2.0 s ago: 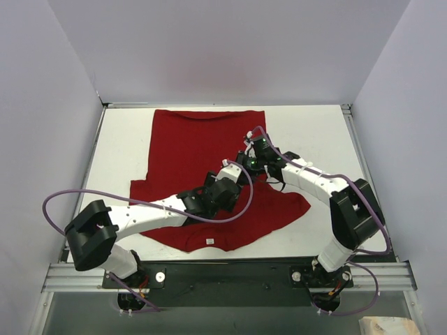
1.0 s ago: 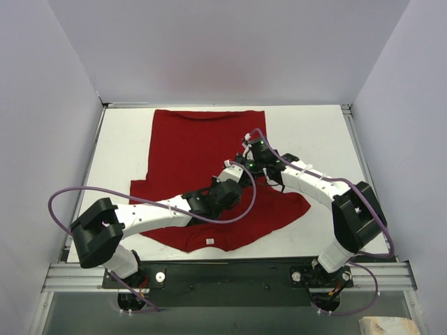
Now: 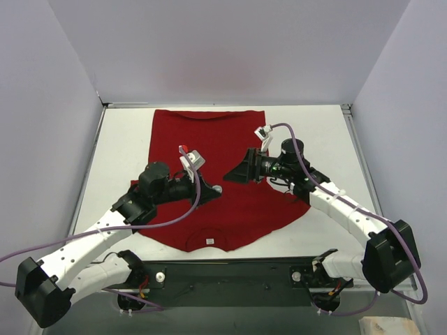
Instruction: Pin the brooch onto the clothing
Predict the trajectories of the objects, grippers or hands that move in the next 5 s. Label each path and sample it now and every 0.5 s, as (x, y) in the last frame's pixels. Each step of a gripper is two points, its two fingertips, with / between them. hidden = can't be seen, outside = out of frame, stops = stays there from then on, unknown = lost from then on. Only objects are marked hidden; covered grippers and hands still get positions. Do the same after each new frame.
round white brooch: (217, 189) (221, 191) (223, 190) (224, 188) (232, 178) (238, 172) (236, 171) (238, 168) (231, 175) (220, 196) (219, 199)
left gripper: (218, 191)/(221, 195) (222, 193)/(225, 197) (222, 190)/(225, 196) (219, 182)/(224, 193) (217, 173)/(222, 184) (222, 173)/(225, 178) (230, 174)/(231, 177) (234, 171)/(234, 175) (228, 177)/(228, 180) (215, 196)/(214, 200) (213, 199)/(213, 203)
right gripper: (223, 177)/(230, 181) (223, 184)/(227, 187) (224, 185)/(226, 188) (225, 184)/(226, 186) (234, 174)/(235, 177) (241, 168)/(242, 171) (238, 169)/(238, 172) (236, 170)/(237, 174) (233, 172)/(234, 180) (233, 182)/(228, 193) (228, 193)/(226, 199)

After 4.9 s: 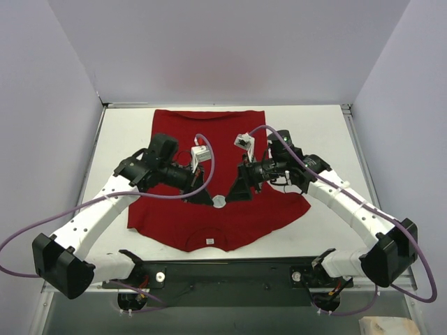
round white brooch: (219, 201) (221, 195) (223, 189) (225, 181) (228, 173) (229, 171) (230, 171) (230, 171) (228, 173) (227, 172) (220, 171)
left gripper: (214, 202)/(212, 204) (211, 191)/(214, 200) (208, 181)/(215, 195) (215, 174)/(220, 187) (225, 169)/(227, 178) (226, 169)/(227, 175) (226, 169)/(226, 174) (226, 170)/(226, 174) (225, 170)/(225, 174) (223, 170)/(224, 173) (217, 169)/(217, 173)
right gripper: (228, 194)/(226, 200) (227, 191)/(226, 195) (227, 187)/(226, 191) (228, 181)/(228, 184) (231, 173)/(231, 176) (232, 172)/(232, 175) (233, 172)/(233, 174) (232, 172)/(232, 175) (231, 173)/(231, 176) (239, 165)/(228, 176) (234, 164)/(228, 174)

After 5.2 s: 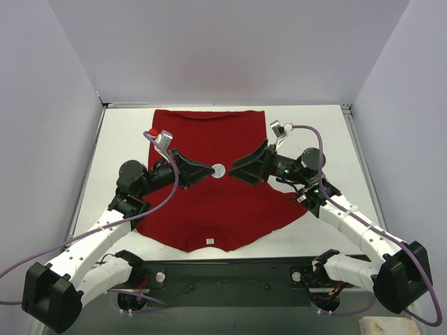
round white brooch: (218, 170) (219, 170) (219, 170) (218, 168) (217, 168) (218, 170) (219, 173) (218, 176) (203, 171) (177, 168) hidden
left gripper: (214, 169)/(214, 172) (216, 169)/(216, 172) (216, 168)/(216, 172) (214, 167)/(214, 170) (214, 166)/(214, 170) (215, 168)/(215, 172) (216, 172)/(216, 175) (215, 175)/(215, 178) (201, 170)/(201, 173) (175, 168)/(176, 171) (166, 176)/(169, 178)
right gripper: (232, 164)/(228, 174) (223, 171)/(222, 175) (221, 171)/(221, 174) (219, 170)/(219, 172) (218, 168)/(218, 171) (227, 167)/(223, 172) (241, 166)/(230, 174) (250, 165)/(238, 175) (233, 173)/(245, 175) (235, 181)/(256, 184) (242, 184)/(264, 188)

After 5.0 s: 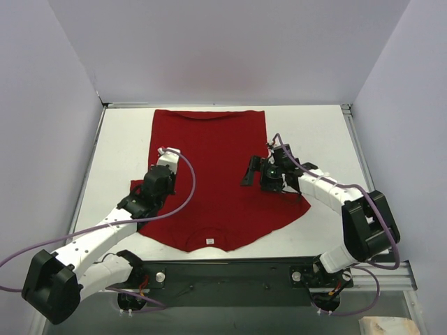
left gripper: (166, 176)/(168, 177) (170, 179)/(172, 181) (175, 184)/(177, 186) (178, 184)/(180, 187) (179, 187)/(181, 189) (173, 192)/(175, 196) (172, 193)/(173, 197) (171, 193)/(173, 197) (172, 193)/(174, 197) (179, 191)/(181, 194) (186, 185)/(188, 187)
right gripper: (242, 184)/(263, 188) (246, 179)/(267, 184) (249, 177)/(269, 182) (251, 177)/(271, 183) stops

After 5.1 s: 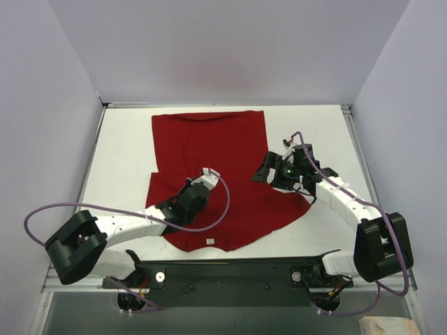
round white brooch: hidden hidden hidden hidden (192, 187) (190, 186) (195, 189) (203, 193) stops
red T-shirt: (217, 181) (218, 181) (219, 182) (220, 182) (221, 183) (221, 183) (222, 185) (224, 188) stops
left gripper: (186, 184)/(189, 186) (175, 184)/(178, 186) (179, 186)/(182, 188) (184, 187)/(186, 189) (189, 188)/(191, 190) (188, 187)/(190, 189) (192, 189)/(194, 192) (200, 192)/(201, 195) stops
right gripper: (252, 179)/(271, 186) (239, 184)/(259, 188) (222, 175)/(239, 179) (213, 177)/(227, 180) (203, 178)/(216, 181) (202, 184)/(212, 186) (202, 187)/(209, 189) (202, 191)/(208, 193) (204, 196)/(209, 198) stops

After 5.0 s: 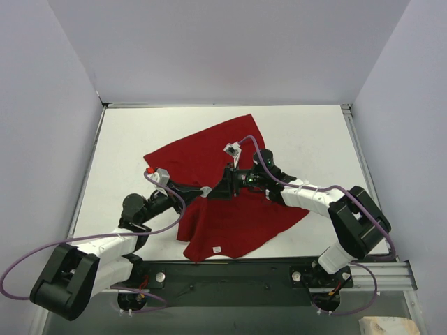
left gripper: (203, 190)/(203, 193) (203, 190)/(203, 194) (203, 190)/(203, 193) (203, 189)/(203, 193) (204, 189)/(204, 192) (202, 186)/(202, 189) (199, 187)/(200, 190) (195, 192)/(197, 195) (195, 196)/(197, 199) (202, 198)/(204, 201) (206, 201)/(208, 204)
right gripper: (207, 195)/(208, 198) (205, 195)/(207, 198) (205, 196)/(207, 198) (205, 196)/(207, 199) (204, 197)/(207, 200) (202, 194)/(205, 196) (202, 193)/(205, 195) (219, 182)/(227, 185) (234, 174)/(243, 177) stops

